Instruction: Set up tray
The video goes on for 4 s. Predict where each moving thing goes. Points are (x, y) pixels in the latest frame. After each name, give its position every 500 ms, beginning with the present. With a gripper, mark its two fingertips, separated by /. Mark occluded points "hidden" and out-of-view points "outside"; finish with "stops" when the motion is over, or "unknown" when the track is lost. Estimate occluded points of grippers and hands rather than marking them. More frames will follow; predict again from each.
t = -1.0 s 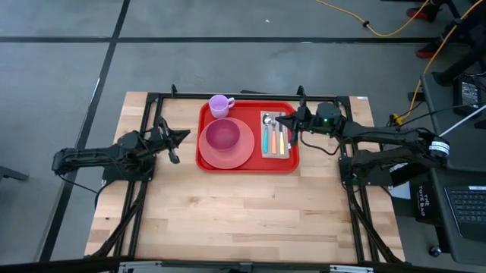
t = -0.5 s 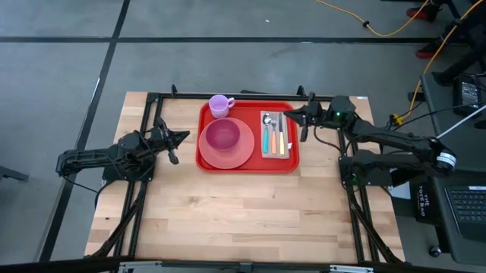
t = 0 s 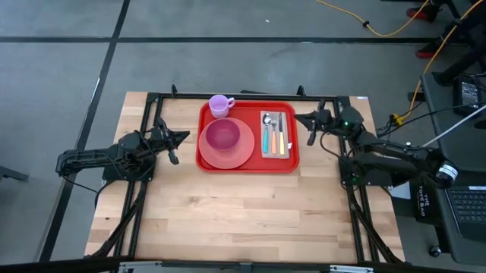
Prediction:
robot's right gripper: (294, 115)/(294, 115) (293, 134)/(293, 134) (293, 136)/(293, 135) (293, 148)/(293, 148) (301, 168)/(301, 168) (313, 179)/(313, 179) (315, 181)/(315, 181) stops

